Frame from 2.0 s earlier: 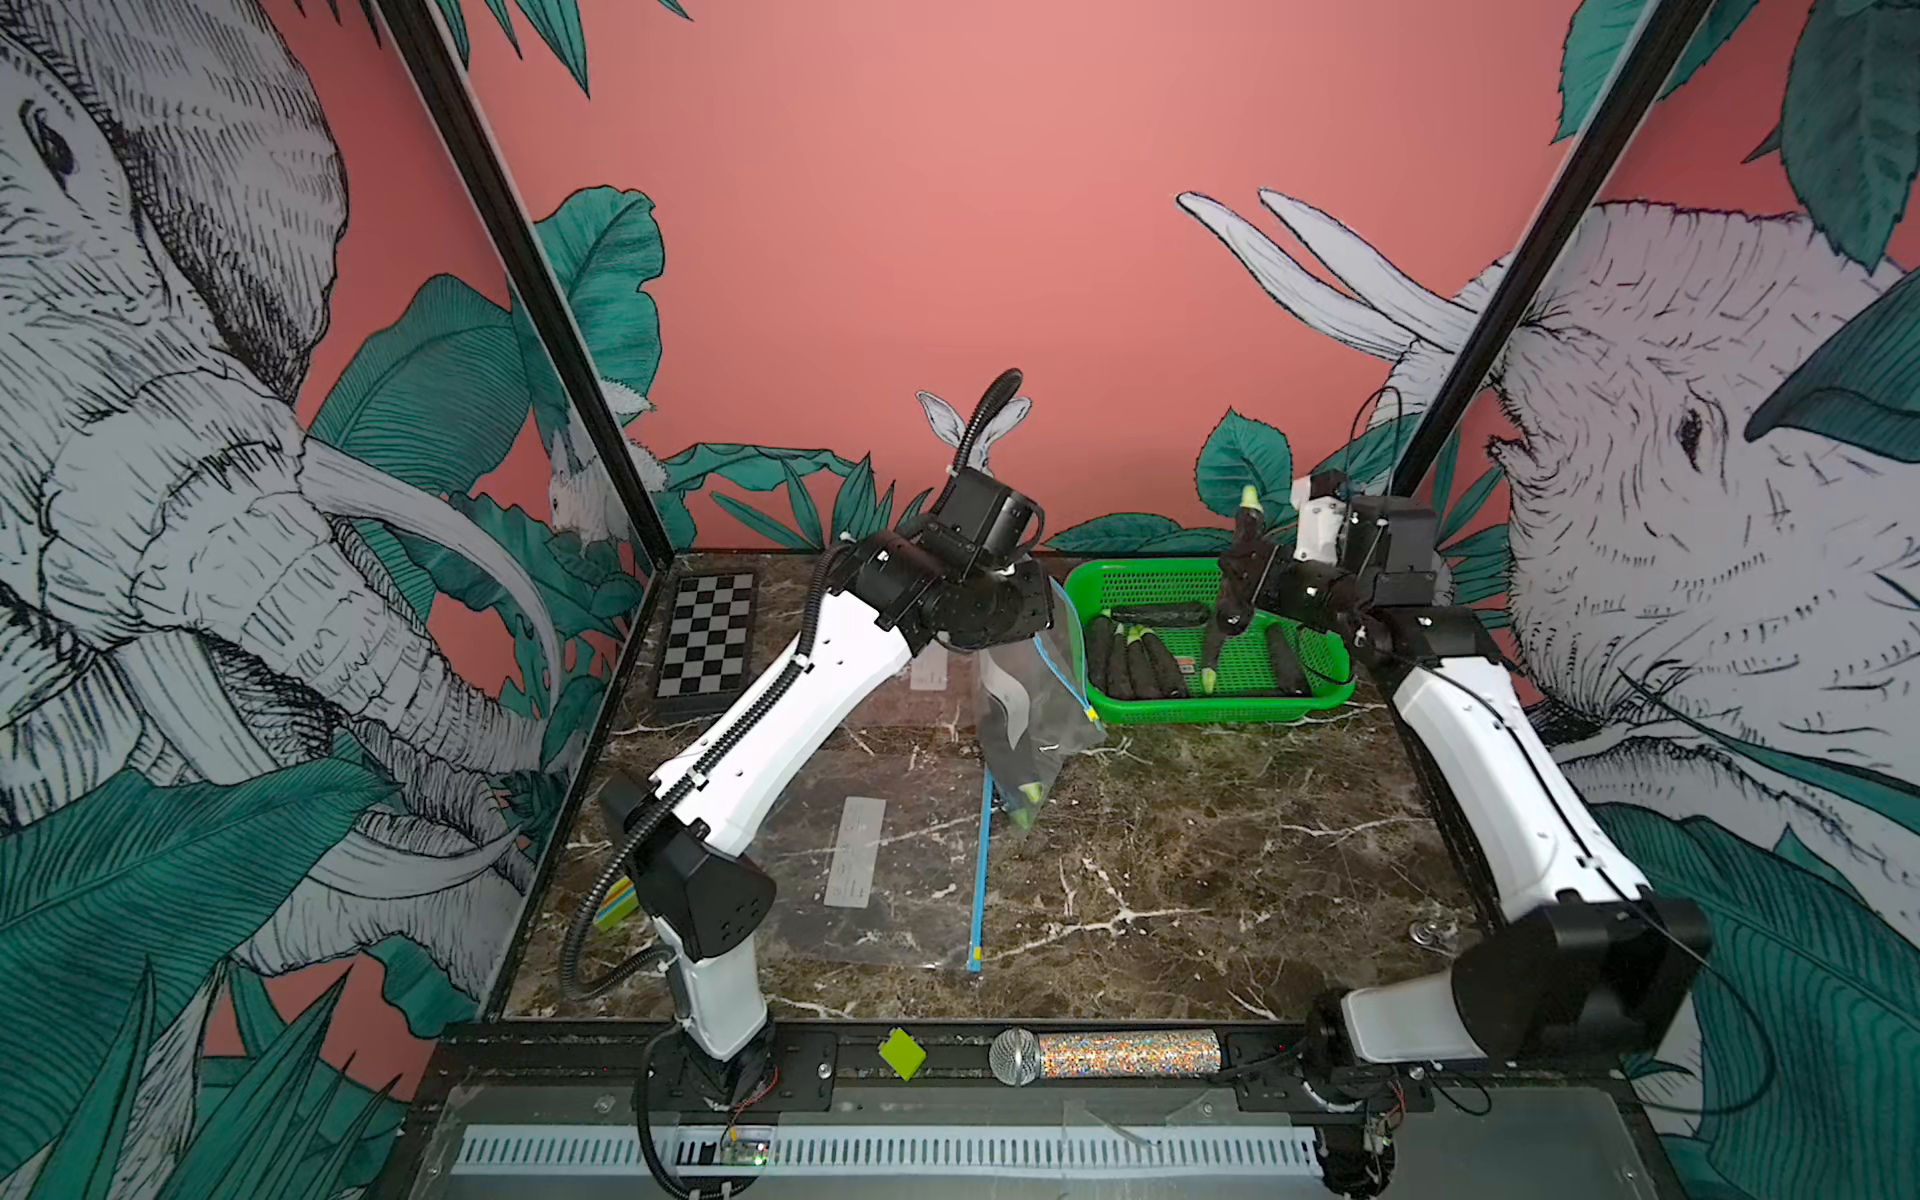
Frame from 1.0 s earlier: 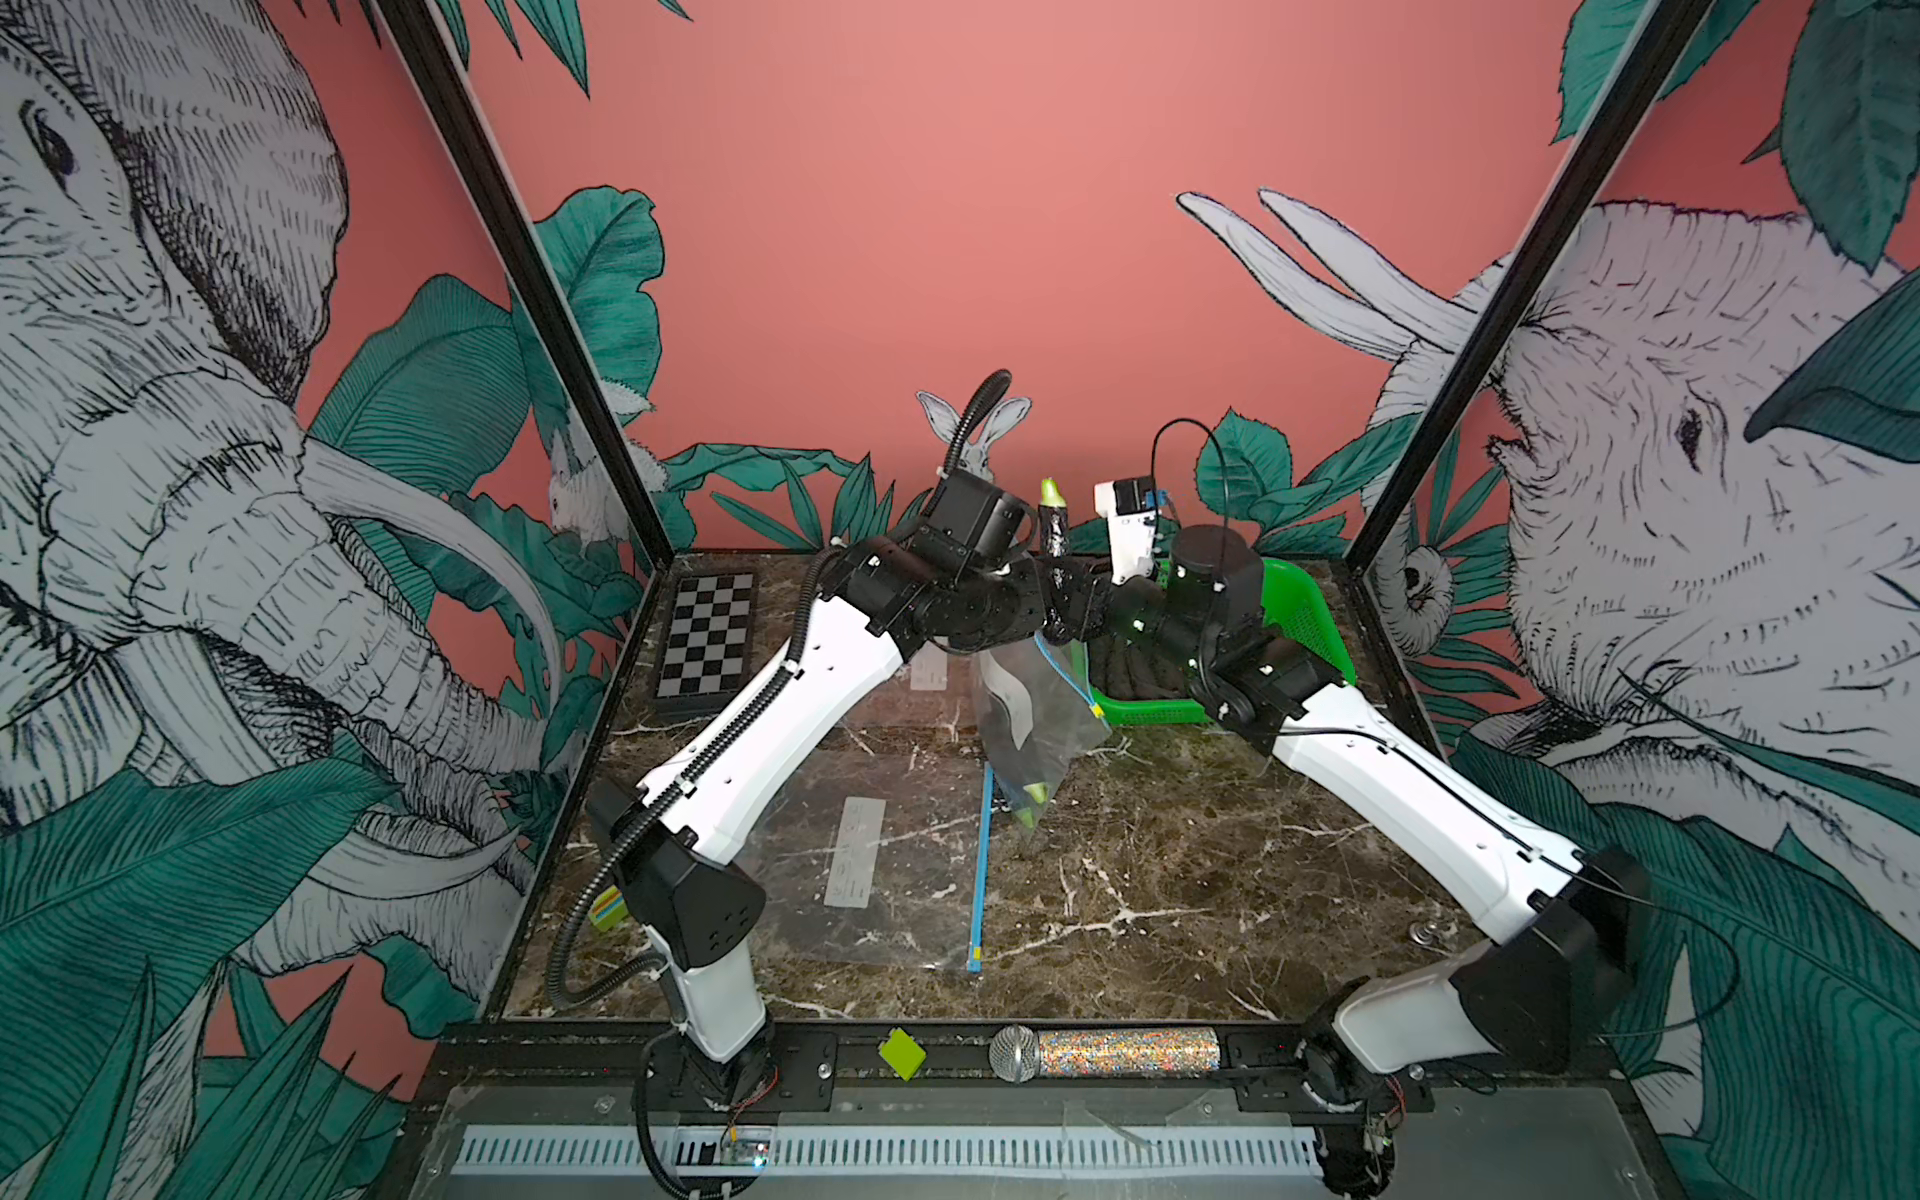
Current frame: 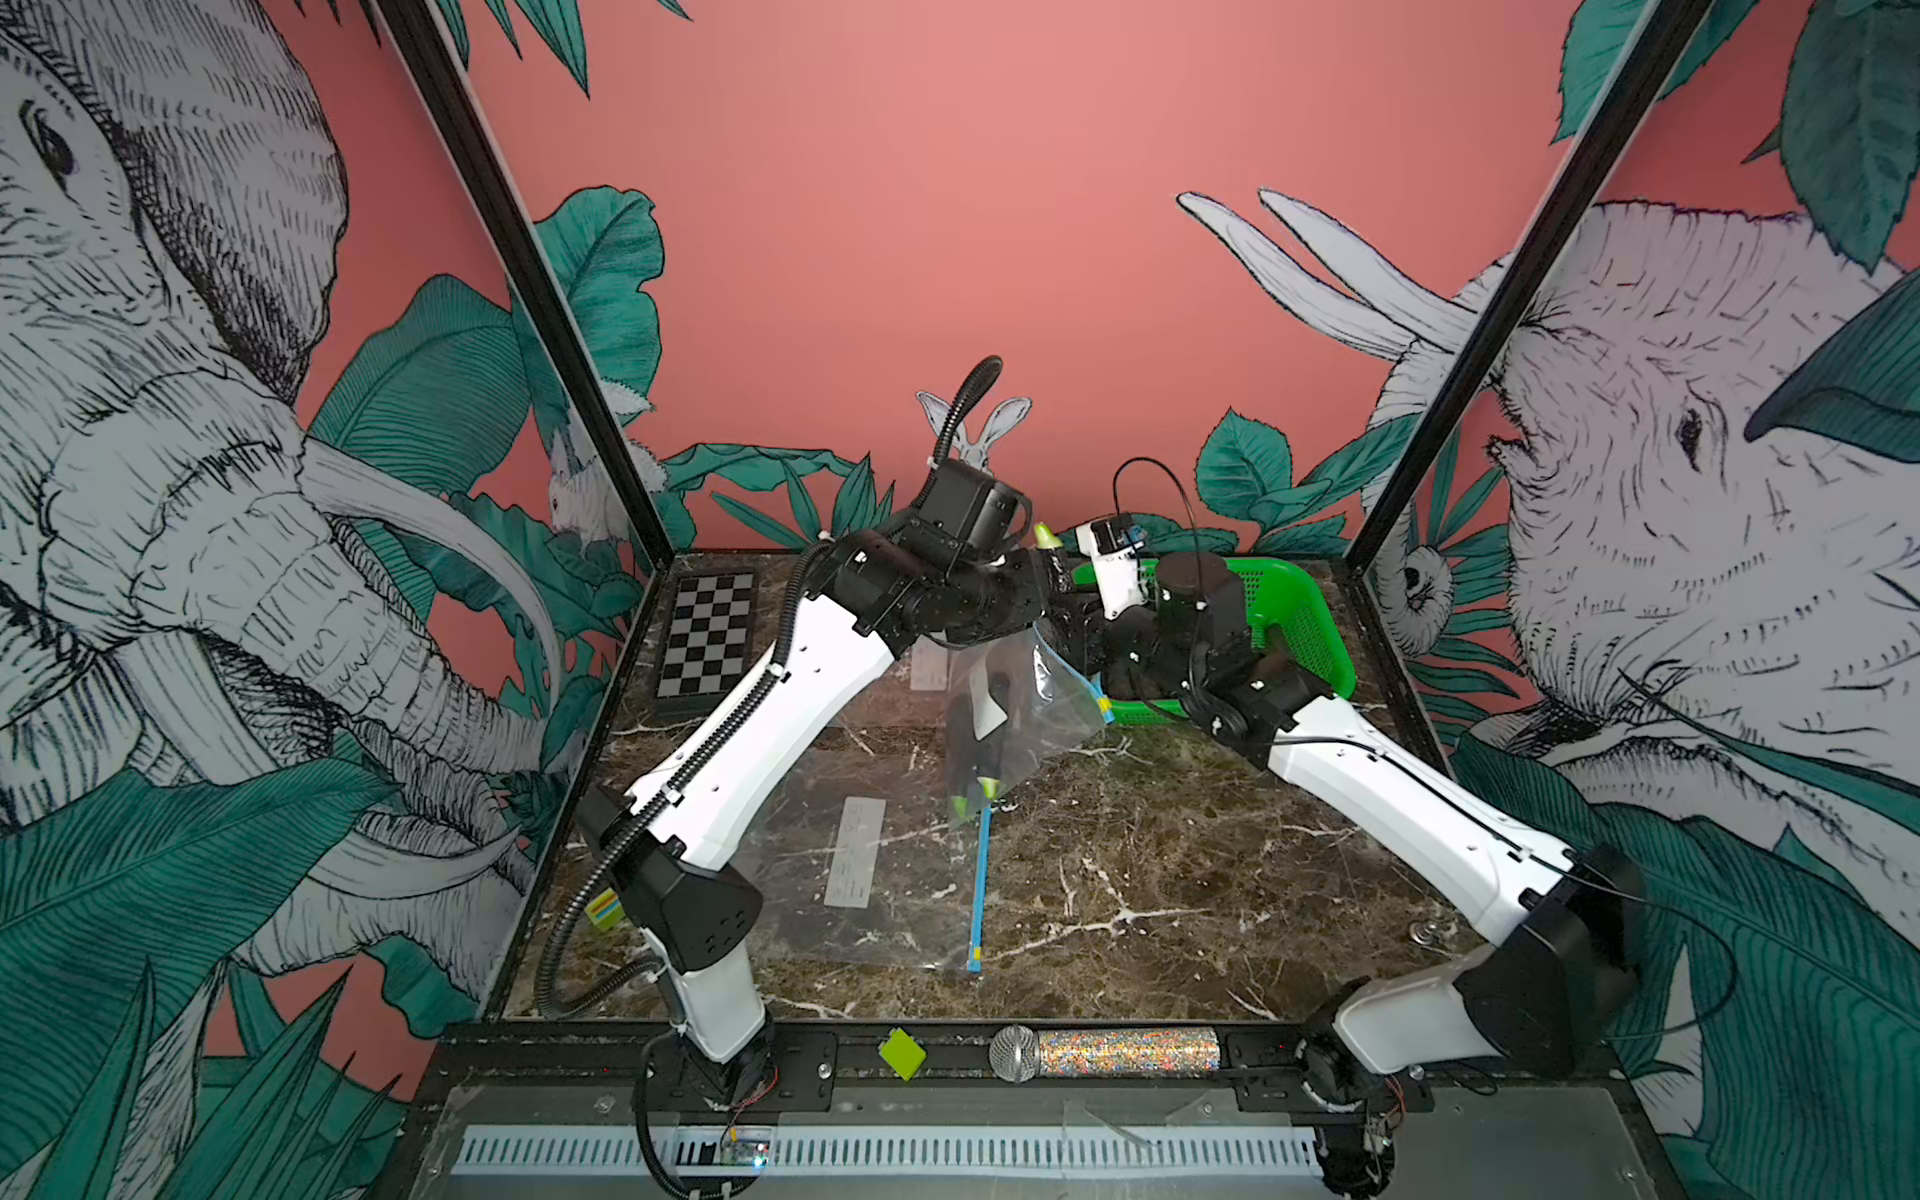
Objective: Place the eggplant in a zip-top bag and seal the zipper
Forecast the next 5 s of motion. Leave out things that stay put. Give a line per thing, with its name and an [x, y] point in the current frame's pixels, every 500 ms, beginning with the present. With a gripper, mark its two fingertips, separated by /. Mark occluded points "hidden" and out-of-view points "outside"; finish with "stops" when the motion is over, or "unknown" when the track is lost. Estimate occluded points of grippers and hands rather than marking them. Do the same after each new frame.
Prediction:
dark eggplant: [1065, 597] [1077, 567] [1054, 581] [1011, 696] [983, 720] [956, 732] [968, 720] [977, 710] [983, 702] [982, 711] [998, 712]
clear zip-top bag: [1014, 699] [1026, 681] [1023, 684] [1016, 669] [1000, 666] [979, 671] [988, 664] [995, 660] [999, 654] [1000, 663] [1013, 666]
robot's left gripper: [1037, 604]/[1037, 604] [1033, 603]/[1033, 603] [1031, 603]/[1031, 603] [1020, 596]/[1020, 596] [989, 583]/[989, 583] [958, 582]/[958, 581] [965, 572]/[965, 572] [972, 567]/[972, 567] stops
robot's right gripper: [1041, 603]/[1056, 596] [1053, 573]/[1068, 569] [1025, 585]/[1045, 580] [1037, 591]/[1072, 580] [1117, 642]/[1147, 623] [1103, 680]/[1122, 651] [1072, 697]/[1085, 663] [1055, 688]/[1066, 662] [1055, 675]/[1064, 656] [1055, 662]/[1060, 653] [1059, 655]/[1059, 655]

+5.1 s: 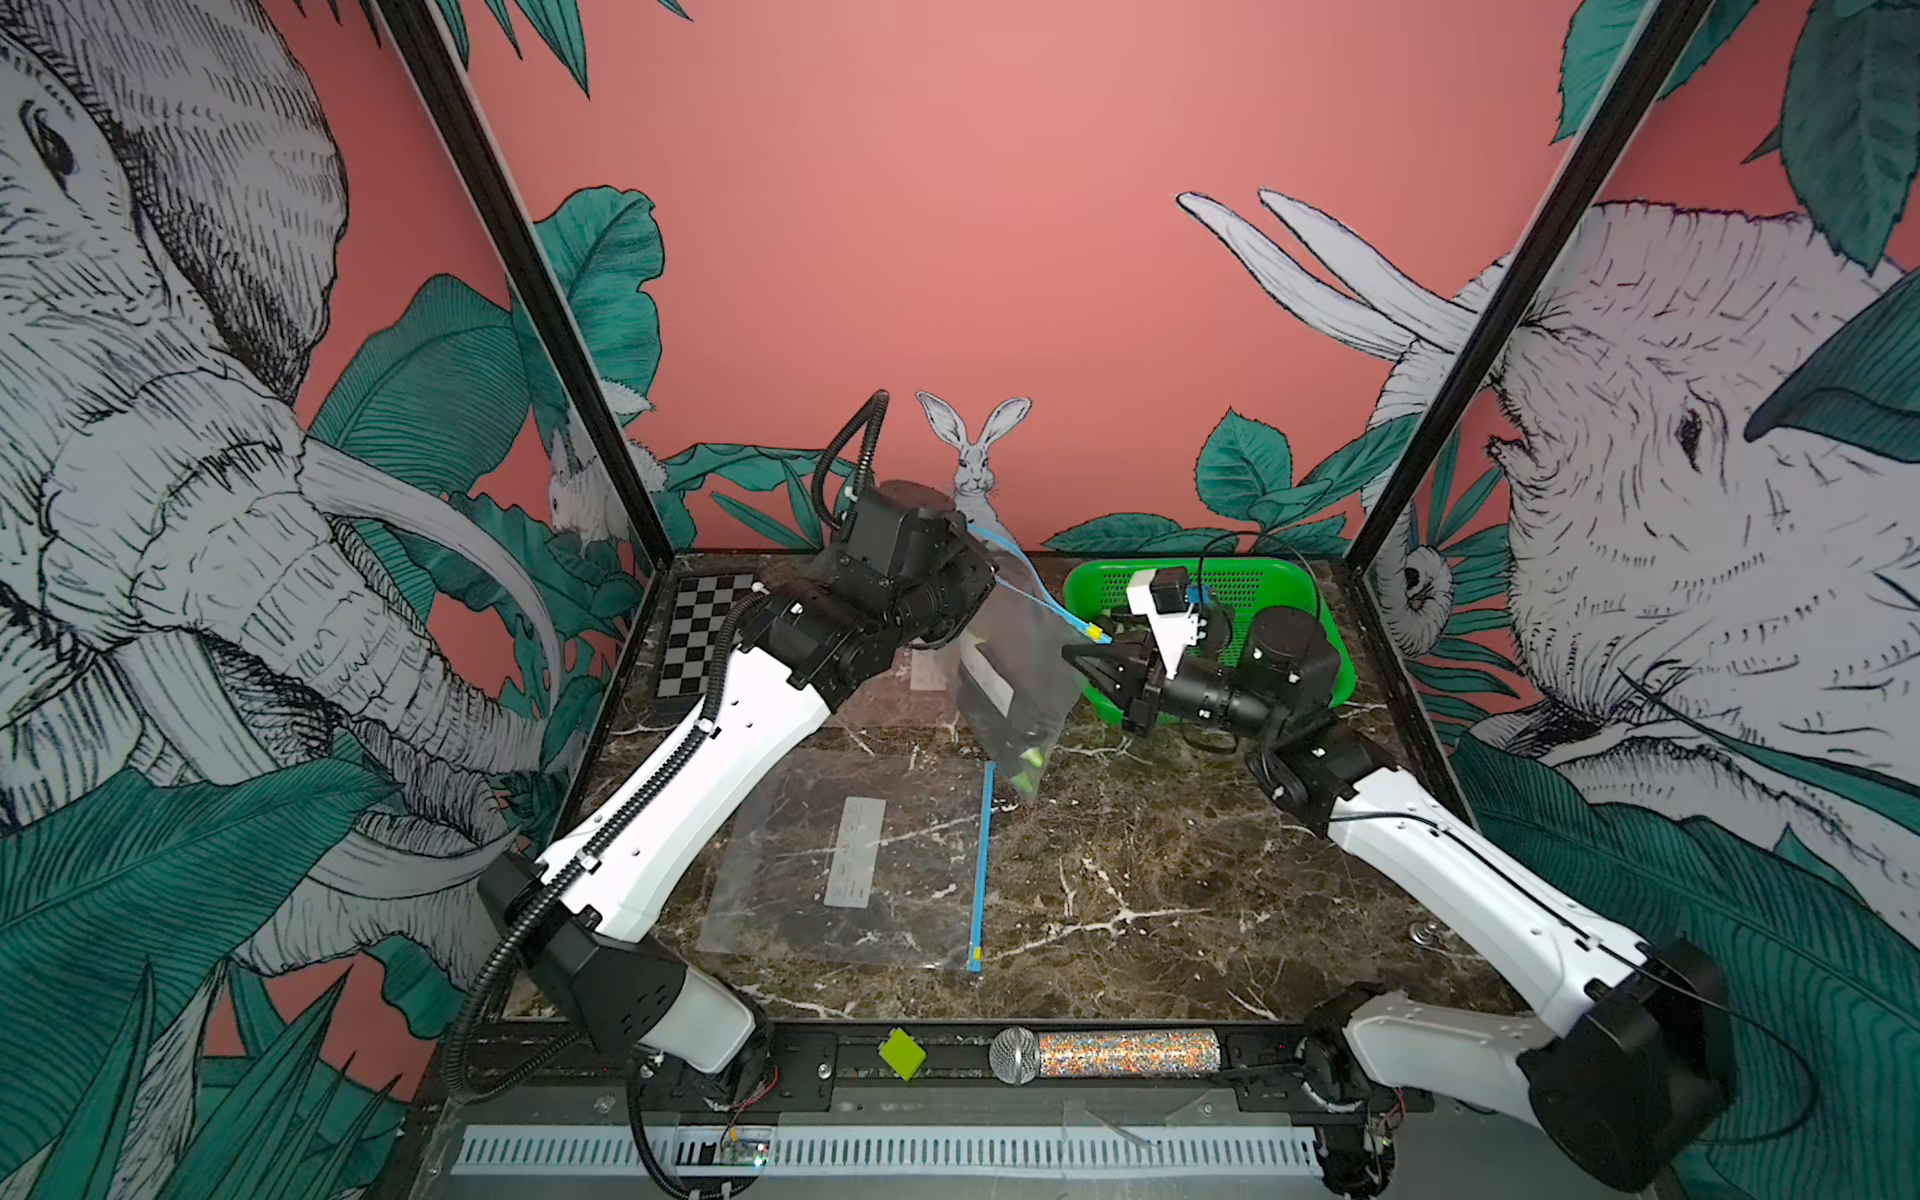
dark eggplant: [1002, 711] [1043, 736] [1062, 757] [1061, 760] [1060, 763] [1053, 768] [1047, 777] stops
dark eggplant: [993, 741] [1058, 770] [1099, 786] [1104, 786] [1110, 786] [1104, 786] [1095, 795] stops
clear zip-top bag: [1017, 666] [1046, 695] [1054, 711] [1058, 714] [1062, 716] [1056, 717] [1044, 723] stops
robot's left gripper: [984, 566]/[987, 562] [969, 563]/[1006, 527] [983, 538]/[1040, 542] [1024, 554]/[1059, 598] [1070, 575]/[1081, 618] [1076, 587]/[1082, 627] [1077, 602]/[1081, 629] [1075, 619]/[1077, 628] stops

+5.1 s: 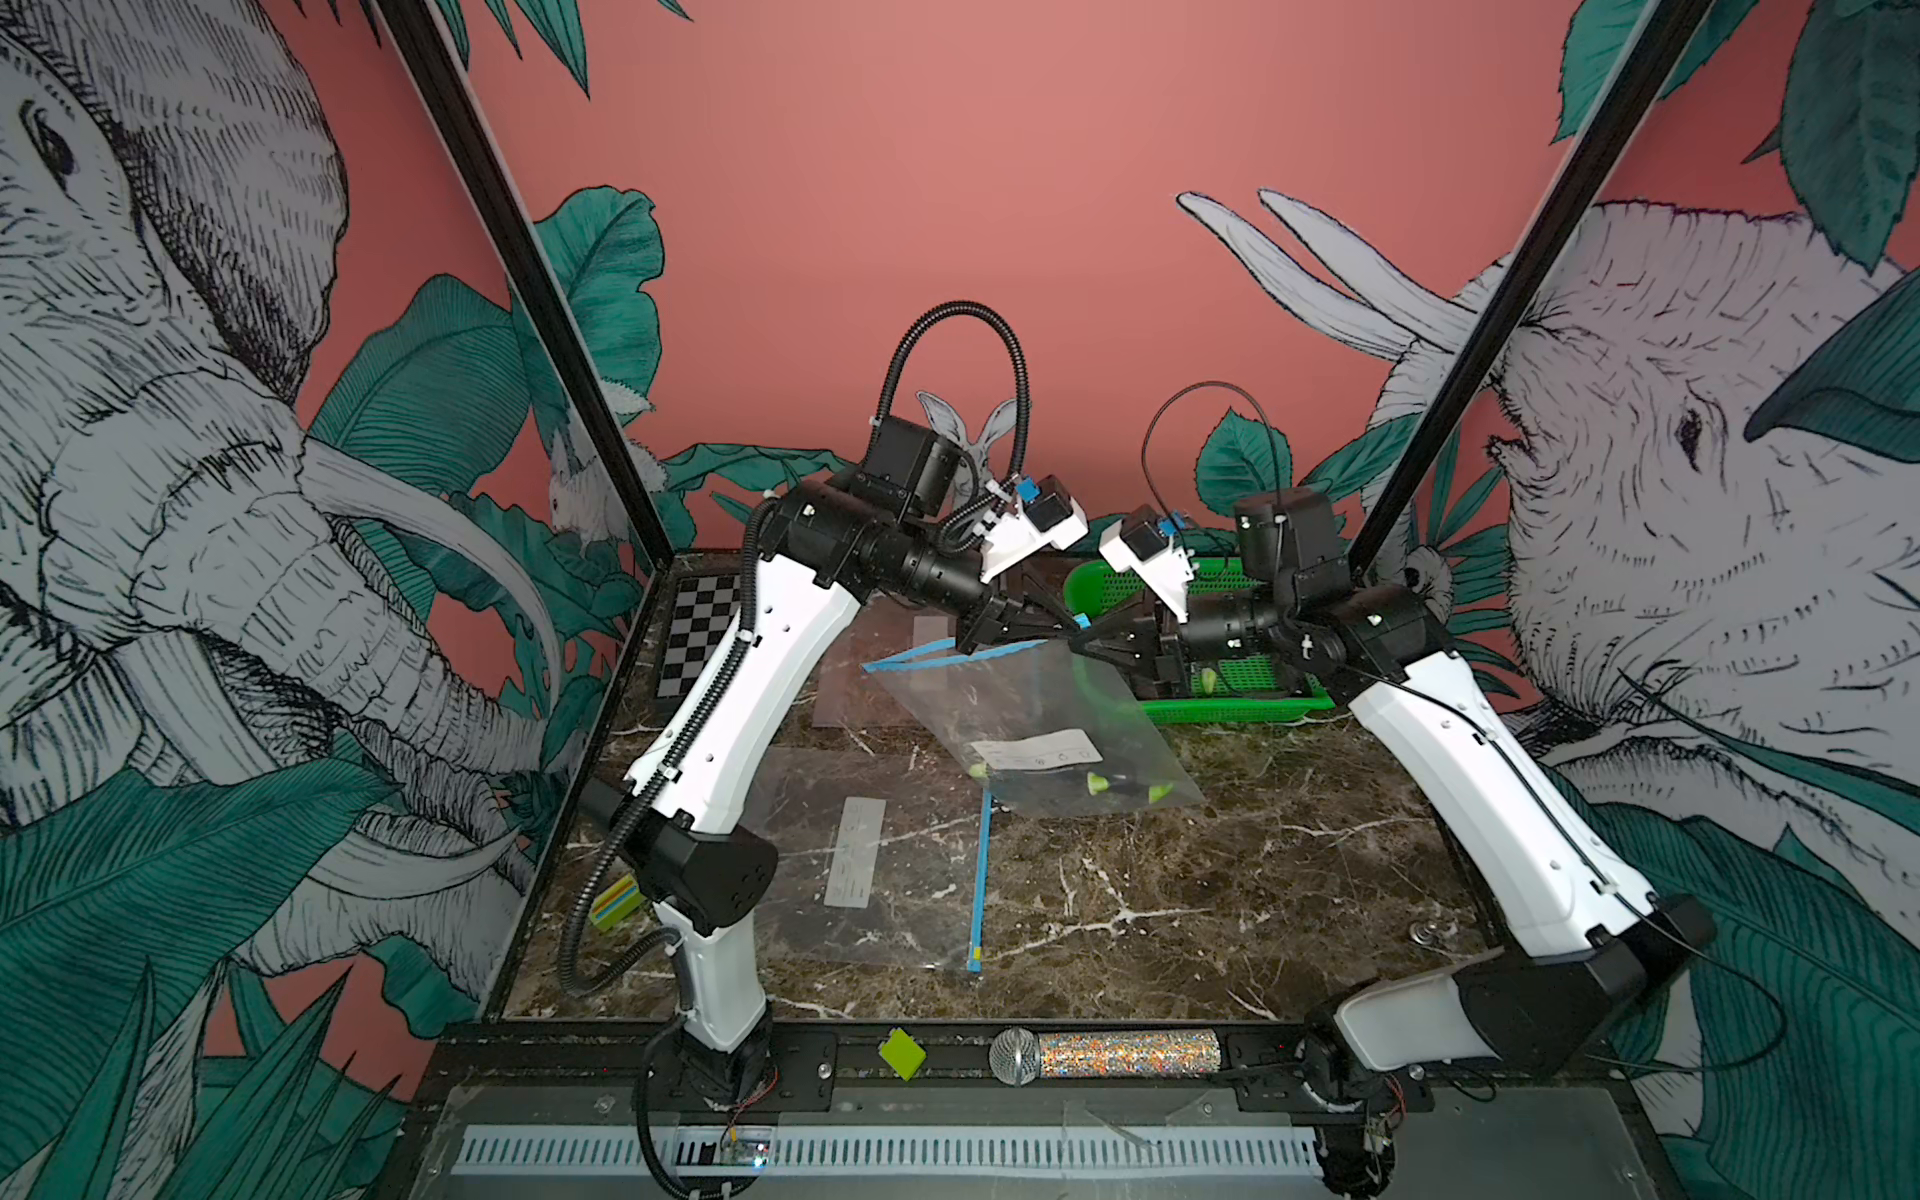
dark eggplant: [1086, 795] [1075, 792] [1083, 798] [1092, 804] [1089, 803] [1086, 802] [1081, 801] [1066, 801] [1051, 798] stops
robot's right gripper: [1070, 645]/[1070, 645] [1077, 638]/[1077, 638] [1080, 639]/[1080, 639] [1086, 639]/[1088, 626] [1079, 625]/[1079, 613] [1071, 628]/[1071, 617] [1067, 624]/[1067, 623] [1071, 622]/[1071, 622] [1101, 609]/[1101, 609] [1098, 617]/[1100, 594] [1059, 629]/[1060, 610]

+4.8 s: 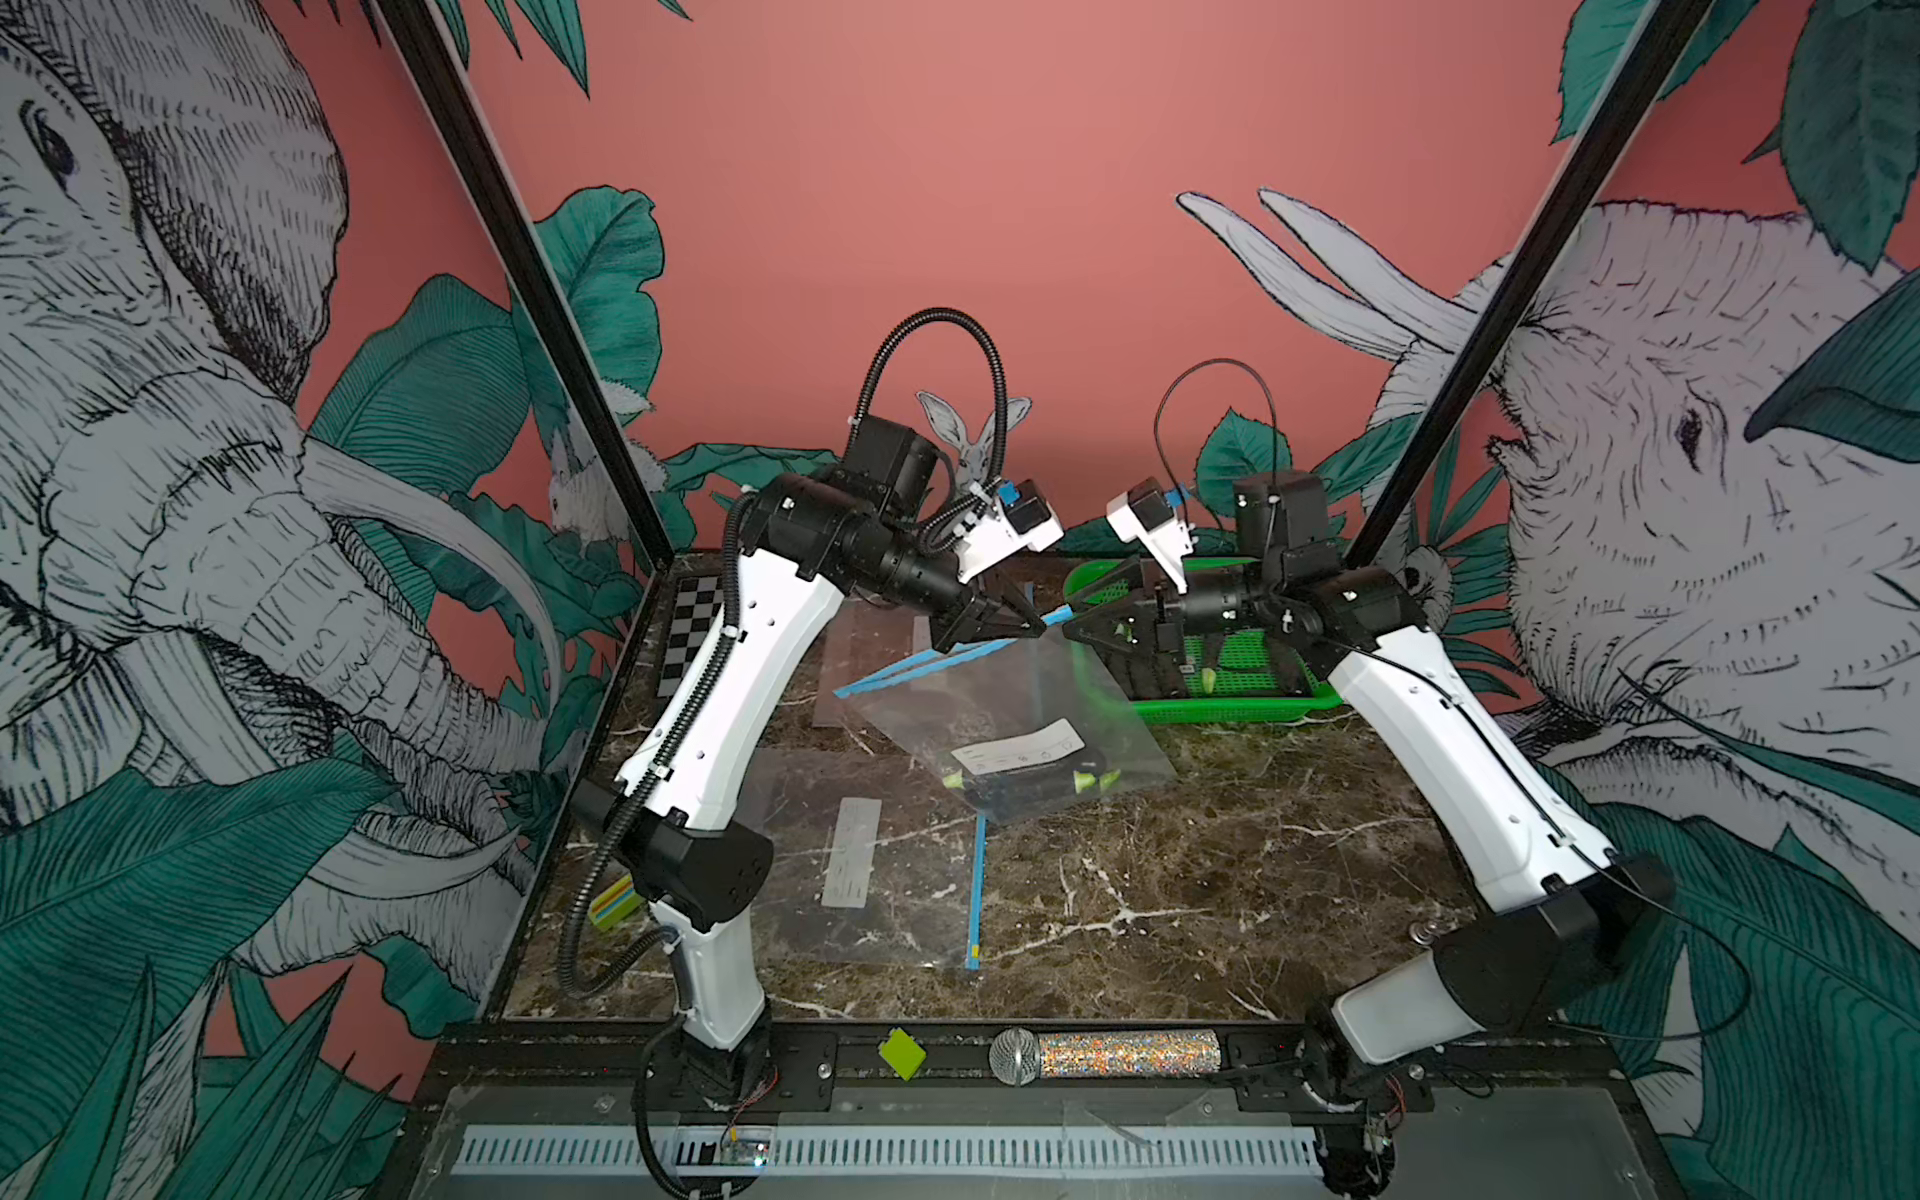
clear zip-top bag: [1008, 717] [1008, 715] [1007, 713] [1006, 709] [1008, 703] [1011, 700] [1025, 699] [1053, 699] [1068, 690] stops
robot's left gripper: [1041, 626]/[1042, 629] [1042, 626]/[1042, 629] [1042, 621]/[1043, 624] [1044, 616]/[1045, 619] [1042, 611]/[1043, 614] [1029, 623]/[1030, 626] [990, 638]/[992, 642] [976, 646]/[977, 649] stops
robot's right gripper: [1066, 630]/[1068, 608] [1053, 619]/[1053, 604] [1051, 613]/[1051, 612] [1059, 607]/[1059, 607] [1075, 595]/[1075, 595] [1097, 593]/[1097, 592] [1136, 587]/[1136, 587] [1169, 577]/[1169, 577] [1188, 572]/[1188, 572] [1199, 572]/[1199, 572] [1208, 583]/[1212, 579]

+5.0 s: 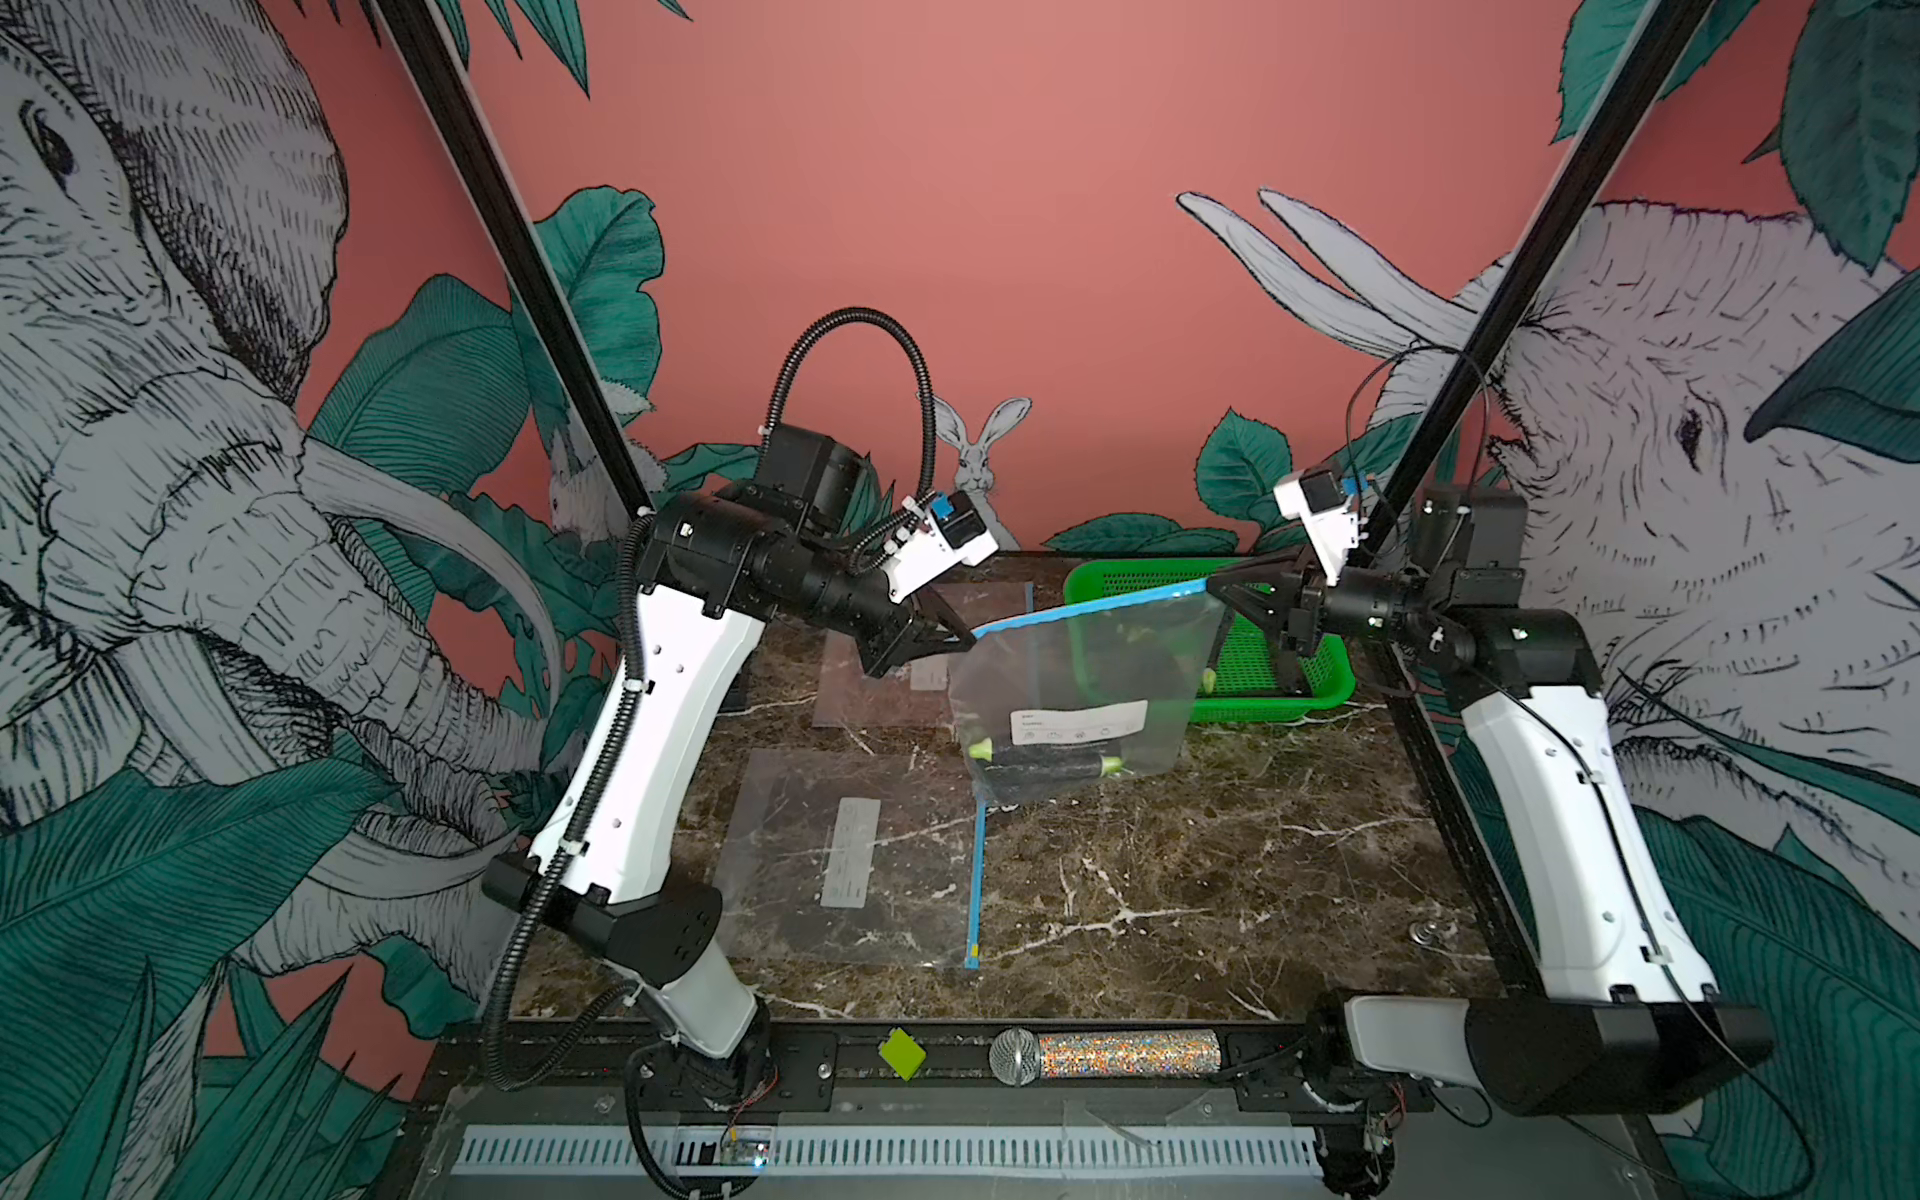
dark eggplant: [1047, 759] [960, 747] [1044, 777] [1029, 771] [1015, 769] [1031, 775] [1100, 796] [1162, 815] [1178, 806] [1212, 816] [1212, 816]
dark eggplant: [1053, 777] [948, 765] [1041, 789] [1022, 783] [1005, 780] [1019, 786] [1086, 814] [1147, 841] [1151, 831] stops
clear zip-top bag: [1080, 693] [1029, 711] [1092, 723] [1084, 727] [1076, 728] [1092, 735] [1155, 763] [1222, 790] [1260, 818] [1278, 852] [1278, 852]
glittery microphone: [1104, 1053] [1104, 1053] [1104, 1053] [1104, 1053] [1104, 1053] [1104, 1053] [1104, 1053] [1104, 1053] [1104, 1049] [1104, 1040] [1102, 1007]
robot's left gripper: [969, 638]/[971, 641] [989, 635]/[991, 639] [995, 640]/[996, 643] [1004, 639]/[1005, 643] [1006, 640]/[1007, 644] [1000, 604]/[1020, 653] [962, 547]/[1008, 603] [978, 563]/[1026, 608] [989, 563]/[1033, 608] [981, 590]/[1028, 628] [918, 666]/[986, 691]
robot's right gripper: [1208, 583]/[1212, 579] [1151, 565]/[1169, 522] [1068, 638]/[1077, 597] [1080, 636]/[1091, 592] [1073, 669]/[1081, 635] [1090, 670]/[1090, 670] [1158, 692]/[1158, 692] [1286, 755]/[1286, 755] [1350, 784]/[1358, 787] [1342, 756]/[1377, 771] [1253, 676]/[1321, 695]

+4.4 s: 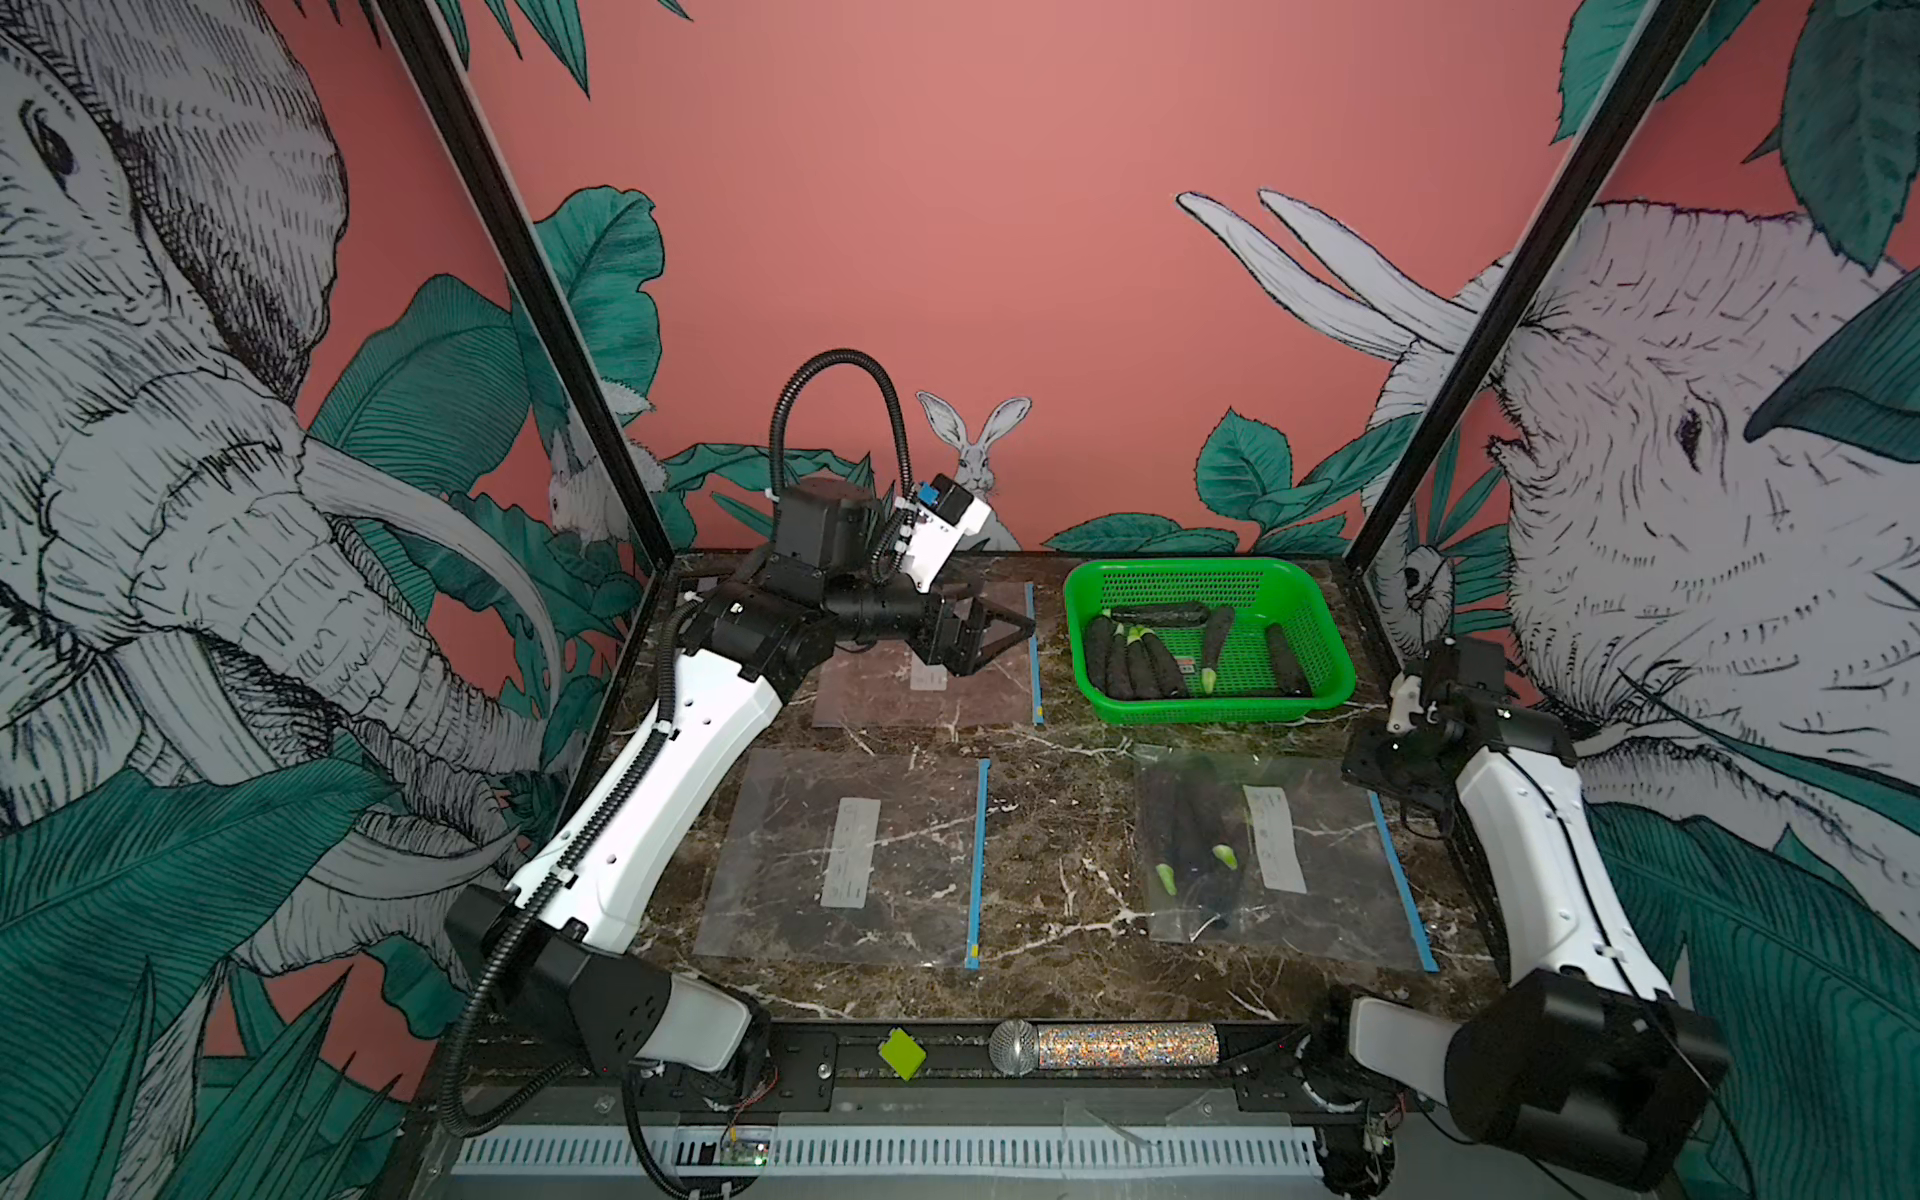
clear zip-top bag: [849, 855] [849, 855] [849, 855] [849, 855] [849, 855] [849, 855] [848, 855] [839, 853] [869, 830] [892, 819] [913, 807]
glittery microphone: [1104, 1044] [1102, 1011] [1100, 979] [1098, 948] stops
robot's left gripper: [984, 587]/[1030, 626] [919, 641]/[985, 666] [935, 775]/[994, 792] [941, 793]/[992, 804] [951, 828]/[992, 837] [955, 836]/[984, 843] [960, 838]/[988, 844] [967, 840]/[970, 841] [974, 791]/[974, 791] [981, 758]/[981, 758] [986, 748]/[986, 748]
robot's right gripper: [1345, 762]/[1378, 777] [1271, 685]/[1340, 708] [1141, 695]/[1188, 699] [1145, 734]/[1192, 738] [1146, 733]/[1192, 738] [1146, 738]/[1192, 743] [1146, 739]/[1191, 743] [1146, 740]/[1191, 745] [1124, 746]/[1166, 748] [1042, 767]/[1072, 764] [996, 755]/[1017, 753]

